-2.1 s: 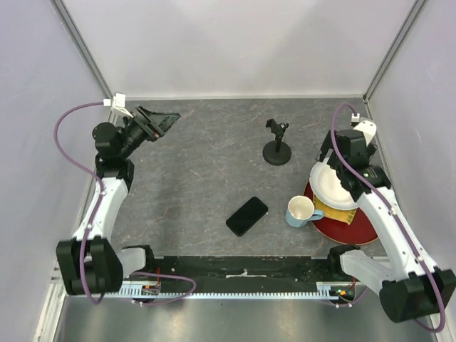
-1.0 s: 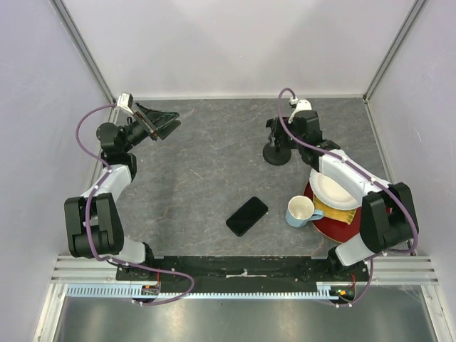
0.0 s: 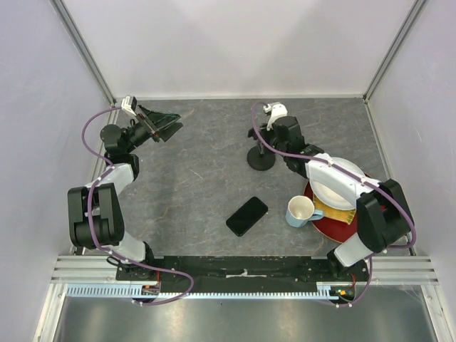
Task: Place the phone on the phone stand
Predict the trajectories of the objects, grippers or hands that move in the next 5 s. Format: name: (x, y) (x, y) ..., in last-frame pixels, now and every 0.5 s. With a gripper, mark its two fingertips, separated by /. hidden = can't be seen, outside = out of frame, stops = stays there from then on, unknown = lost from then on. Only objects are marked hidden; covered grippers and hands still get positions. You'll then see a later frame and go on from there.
black phone stand with round base: (261, 150) (233, 174) (214, 191) stops
robot's right gripper: (258, 142)/(264, 140) (224, 177)/(226, 172) (213, 185)/(216, 179) (222, 190)/(232, 174) (245, 179)/(268, 179) (249, 187)/(271, 199) (240, 196)/(259, 211) (240, 201)/(259, 216) (240, 206)/(258, 220) (240, 205)/(259, 220) (237, 201)/(255, 215)

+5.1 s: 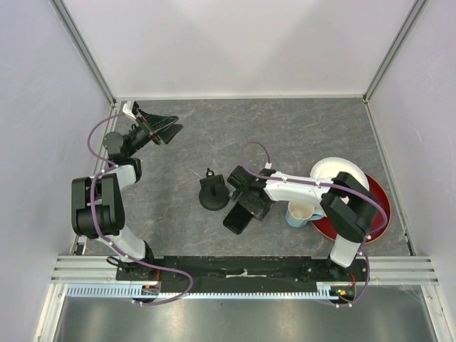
black smartphone: (242, 214) (241, 213) (241, 213) (249, 212) (255, 203) (257, 183) (251, 182) (247, 179) (245, 176) (243, 182) (244, 193)
robot's left gripper: (182, 124)/(178, 117) (182, 125)/(178, 118) (182, 125)/(178, 118) (182, 125)/(178, 118) (182, 124)/(178, 118) (188, 125)/(185, 119) (226, 126)/(231, 135) (244, 158)/(249, 168) (245, 168)/(245, 169) (246, 173)/(246, 174) (245, 185)/(245, 186)
robot's right gripper: (237, 200)/(255, 214) (236, 201)/(255, 214) (240, 204)/(255, 214) (240, 204)/(256, 214) (255, 196)/(273, 203) (250, 178)/(266, 173) (246, 184)/(261, 171) (237, 182)/(250, 168) (235, 176)/(253, 160) (244, 206)/(256, 185) (242, 206)/(242, 205)

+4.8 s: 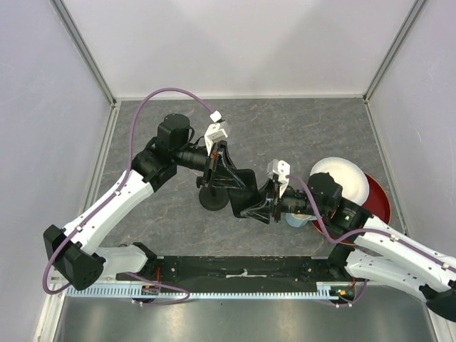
black smartphone: (244, 193) (244, 192) (242, 190) (238, 192) (236, 191) (235, 190) (235, 192) (214, 165) (176, 151) stops
robot's left gripper: (245, 184)/(245, 185) (247, 174)/(246, 184) (247, 176)/(246, 181) (244, 179)/(243, 181) (242, 182)/(241, 188) (240, 182)/(239, 186) (240, 182)/(240, 183) (213, 155)/(214, 156) (171, 141)/(172, 141) (173, 141)/(174, 142) (176, 142)/(176, 142)
robot's right gripper: (241, 212)/(243, 202) (239, 203)/(239, 202) (237, 201)/(237, 199) (235, 202)/(235, 200) (233, 199)/(234, 198) (231, 201)/(232, 199) (230, 203)/(234, 193) (240, 185)/(258, 174) (213, 204)/(229, 192) (209, 191)/(224, 184) (217, 185)/(229, 181)

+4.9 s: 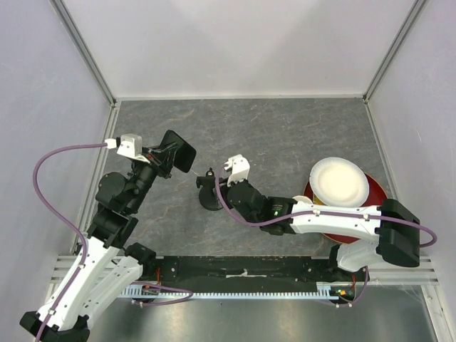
black smartphone: (177, 151) (185, 154) (188, 155) (189, 156) (190, 156) (191, 157) (192, 157) (196, 159) stops
robot's left gripper: (175, 142)/(176, 142) (183, 144)/(184, 145) (209, 151)/(210, 151) (187, 148)/(188, 148) (188, 147)/(189, 147) (188, 148)/(189, 148) (189, 148)/(190, 148) (195, 150)/(196, 150) stops
robot's right gripper: (215, 188)/(228, 183) (229, 174)/(239, 171) (233, 182)/(240, 177) (230, 181)/(236, 175) (226, 178)/(231, 173) (224, 176)/(228, 173) (227, 173)/(230, 170) (225, 176)/(227, 173) (224, 177)/(228, 172) (223, 174)/(229, 164) (223, 175)/(226, 168)

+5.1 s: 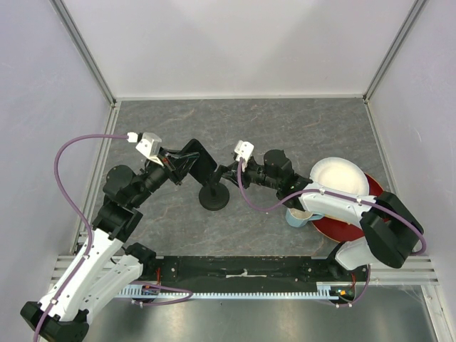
black smartphone: (199, 161) (201, 162) (202, 162) (204, 163) (211, 167) (226, 176) (229, 177) (230, 178) (228, 178) (226, 178) (222, 173)
robot's left gripper: (197, 151)/(198, 152) (199, 152)/(199, 153) (200, 152)/(200, 153) (202, 154)/(202, 154) (213, 157)/(214, 157) (227, 169)/(227, 170) (233, 169)/(233, 169) (232, 169)/(232, 170) (229, 169)/(229, 169) (228, 167)/(228, 167) (222, 163)/(223, 163)

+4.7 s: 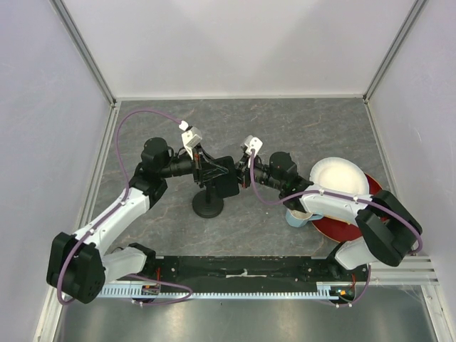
black smartphone: (225, 177) (219, 169) (212, 163) (209, 165) (207, 165) (207, 176) (208, 190) (207, 191) (206, 190) (206, 189) (204, 186)
black phone stand with round base: (209, 196) (208, 191) (207, 186) (204, 187) (200, 184) (198, 189) (200, 197) stops
robot's left gripper: (226, 167)/(227, 168) (215, 158)/(215, 158) (212, 152)/(213, 152) (210, 157)/(211, 157) (205, 153)/(206, 154) (213, 168)/(213, 168) (214, 185)/(215, 186) (213, 185)/(214, 186) (212, 184)/(213, 185) (212, 187)/(213, 188) (208, 178)/(209, 179)
robot's right gripper: (224, 170)/(224, 170) (227, 166)/(227, 166) (224, 161)/(224, 161) (222, 163)/(222, 163) (225, 166)/(227, 164) (230, 185)/(235, 176) (225, 198)/(229, 179) (215, 203)/(217, 185) (213, 191)/(213, 190) (213, 196)/(216, 192) (219, 194)/(232, 177)

